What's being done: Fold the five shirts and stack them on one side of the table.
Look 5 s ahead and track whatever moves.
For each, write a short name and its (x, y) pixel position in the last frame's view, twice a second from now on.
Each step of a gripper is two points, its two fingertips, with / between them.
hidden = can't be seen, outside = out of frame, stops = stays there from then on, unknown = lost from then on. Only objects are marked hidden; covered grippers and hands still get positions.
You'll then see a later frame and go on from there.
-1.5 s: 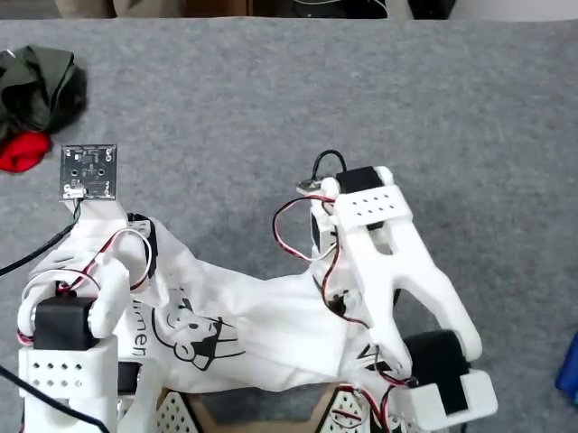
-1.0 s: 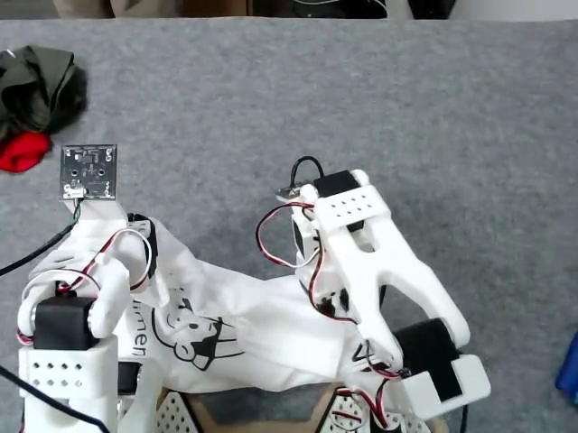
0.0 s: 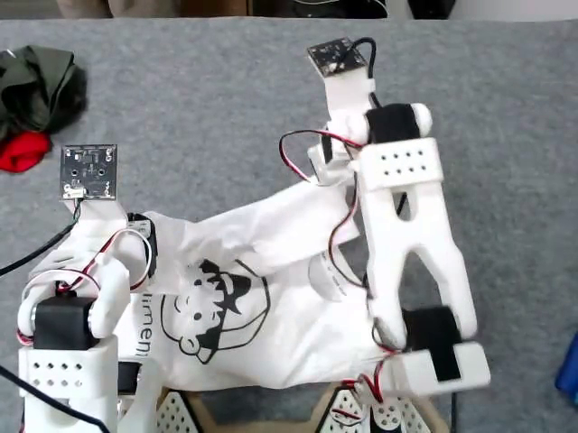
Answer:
left gripper: (125, 240)/(132, 240) (125, 242)/(147, 240) (126, 245)/(163, 239) (126, 246)/(173, 239) stops
right gripper: (350, 180)/(343, 183) (350, 189)/(341, 192) (350, 198)/(339, 202) (347, 205)/(335, 209) (342, 207)/(329, 211) (337, 210)/(323, 214) (336, 210)/(322, 214) (338, 208)/(324, 212) stops

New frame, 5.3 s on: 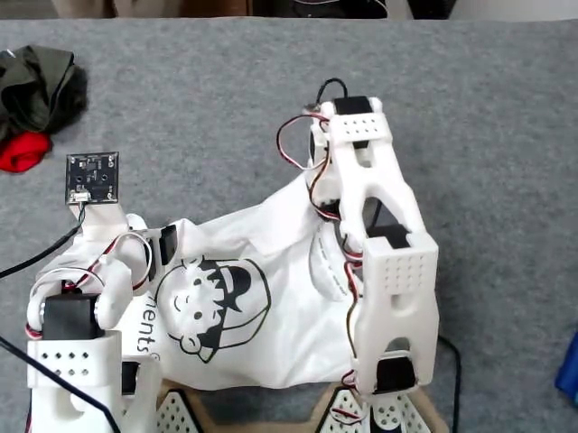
left gripper: (126, 246)/(173, 239) (126, 246)/(173, 239) (126, 246)/(173, 239) (126, 246)/(173, 239) (126, 246)/(173, 239) (126, 246)/(173, 239) (126, 246)/(173, 239) (131, 243)/(178, 237) (151, 228)/(201, 229) (155, 227)/(200, 229) (154, 230)/(193, 230)
right gripper: (338, 206)/(326, 208) (334, 211)/(321, 214) (331, 216)/(315, 220) (327, 221)/(310, 226) (340, 199)/(323, 205) (341, 199)/(325, 204) (339, 205)/(324, 209) (337, 206)/(322, 210) (335, 192)/(322, 196) stops

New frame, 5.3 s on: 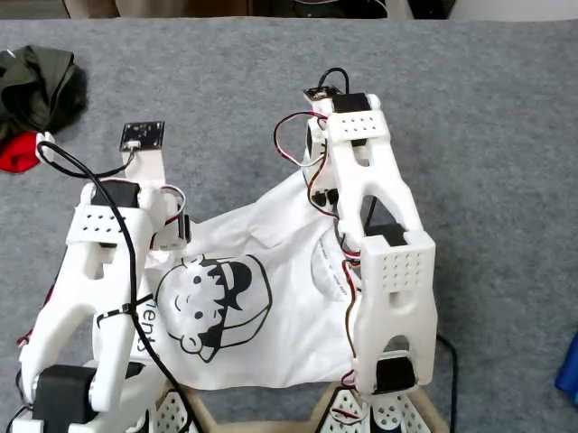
white printed T-shirt: (248, 291) (248, 291) (248, 291) (246, 286) (243, 281) (264, 193) (294, 137) (297, 211) (282, 192) (270, 178) (256, 156)
left gripper: (154, 231)/(189, 231) (137, 240)/(173, 236) (140, 240)/(175, 236) (136, 213)/(169, 209) (133, 186)/(162, 182) (87, 110)/(106, 106) (18, 121)/(48, 109) (8, 163)/(40, 151) (107, 135)/(118, 133) (117, 99)/(125, 99) (105, 70)/(113, 69)
right gripper: (333, 196)/(320, 199) (333, 196)/(320, 199) (333, 196)/(320, 199) (336, 177)/(324, 180) (339, 159)/(329, 161) (412, 40)/(398, 42) (562, 2)/(536, 4) (575, 23)/(561, 22) (433, 11)/(420, 11) (394, 6)/(383, 6) (363, 2)/(353, 3)

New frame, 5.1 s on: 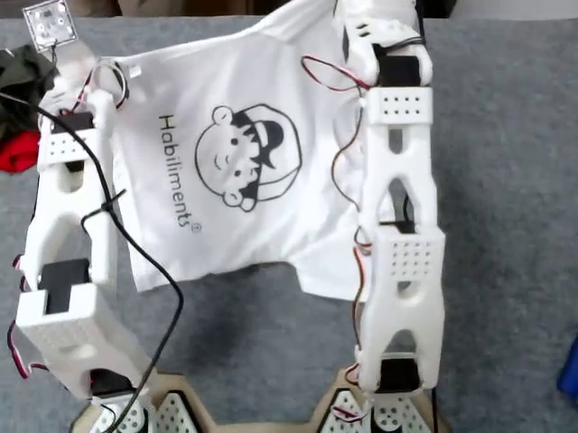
white printed T-shirt: (253, 152) (259, 174) (265, 196) (271, 205) (274, 210) (275, 214) (274, 215) stops
left gripper: (101, 65)/(109, 63) (118, 124)/(126, 123) (136, 182)/(143, 182) (143, 213)/(150, 213) (140, 229)/(147, 229) (138, 243)/(145, 243) (138, 250)/(145, 250) (138, 251)/(145, 251) (158, 266)/(167, 267) (157, 270)/(192, 272) (110, 240)/(154, 235)
right gripper: (358, 2)/(348, 3) (371, 43)/(362, 43) (384, 84)/(376, 84) (389, 162)/(381, 162) (394, 219)/(386, 220) (392, 247)/(383, 248) (389, 263)/(380, 264) (390, 275)/(381, 276) (398, 289)/(388, 291) (403, 285)/(385, 290) (424, 246)/(398, 254)

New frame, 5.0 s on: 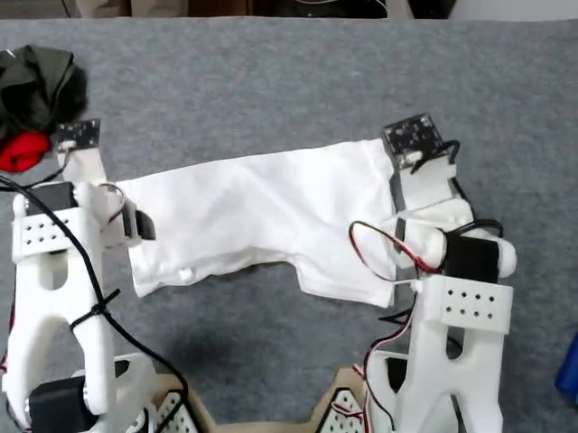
left gripper: (110, 240)/(154, 235) (146, 198)/(179, 190) (174, 234)/(195, 232) (168, 246)/(180, 246) (156, 221)/(165, 221) (143, 200)/(151, 199) (137, 193)/(145, 193) (129, 195)/(137, 195) (112, 225)/(125, 223) (96, 255)/(113, 251) (85, 273)/(105, 269)
right gripper: (424, 246)/(398, 254) (402, 180)/(370, 180) (366, 163)/(337, 161) (373, 155)/(354, 152) (374, 153)/(364, 152) (374, 167)/(365, 168) (383, 172)/(373, 173) (390, 164)/(374, 170) (376, 216)/(366, 212) (362, 268)/(358, 254) (352, 300)/(351, 269)

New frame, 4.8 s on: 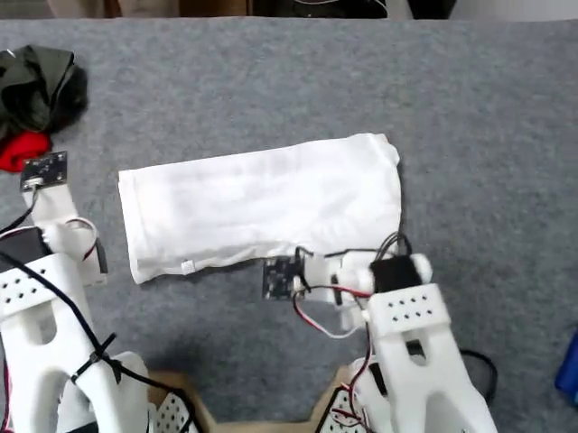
white printed T-shirt: (273, 211) (273, 211) (273, 211) (273, 211) (273, 211) (274, 215) (276, 221) stops
left gripper: (86, 272)/(106, 268) (85, 274)/(105, 270) (84, 276)/(104, 272) (88, 282)/(107, 278) (88, 283)/(108, 280) (88, 284)/(108, 280) (88, 284)/(108, 280) (88, 284)/(108, 281) (88, 285)/(108, 282) (89, 289)/(109, 285) (89, 292)/(109, 290)
right gripper: (353, 300)/(353, 279) (350, 301)/(348, 254) (348, 304)/(343, 238) (346, 305)/(342, 245) (346, 301)/(343, 222) (346, 292)/(343, 231) (346, 283)/(343, 249) (352, 259)/(349, 235) (344, 234)/(341, 213) (331, 205)/(327, 185) (323, 179)/(321, 161)

